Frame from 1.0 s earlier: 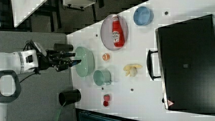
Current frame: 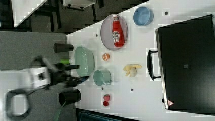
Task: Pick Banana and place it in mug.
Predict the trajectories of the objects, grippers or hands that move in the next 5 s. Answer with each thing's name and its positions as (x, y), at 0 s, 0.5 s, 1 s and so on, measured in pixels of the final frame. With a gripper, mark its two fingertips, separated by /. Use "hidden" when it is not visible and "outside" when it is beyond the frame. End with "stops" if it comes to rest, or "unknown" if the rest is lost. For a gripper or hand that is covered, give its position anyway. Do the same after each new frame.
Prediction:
peeled yellow toy banana: (132, 70) (132, 70) (132, 70) (132, 70) (131, 68) (125, 68) (115, 69) (99, 72) (84, 74) (82, 75) (89, 76)
black robot gripper: (79, 67)/(89, 77) (97, 67)/(105, 75) (115, 68)/(121, 73) (130, 69)/(135, 71) (132, 69)/(135, 71) (127, 71)/(130, 72) (117, 73)/(120, 74) (102, 76)/(105, 77) (87, 79)/(89, 80) (85, 80)/(87, 81) (89, 79)/(92, 80)

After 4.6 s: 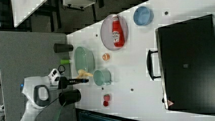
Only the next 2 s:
peeled yellow toy banana: (84, 76) (91, 76) (98, 77) (101, 78) (101, 78)
black robot gripper: (86, 80)/(89, 81) (90, 79)/(93, 79) (94, 78)/(97, 78) (88, 75)/(93, 77) (73, 72)/(83, 77)

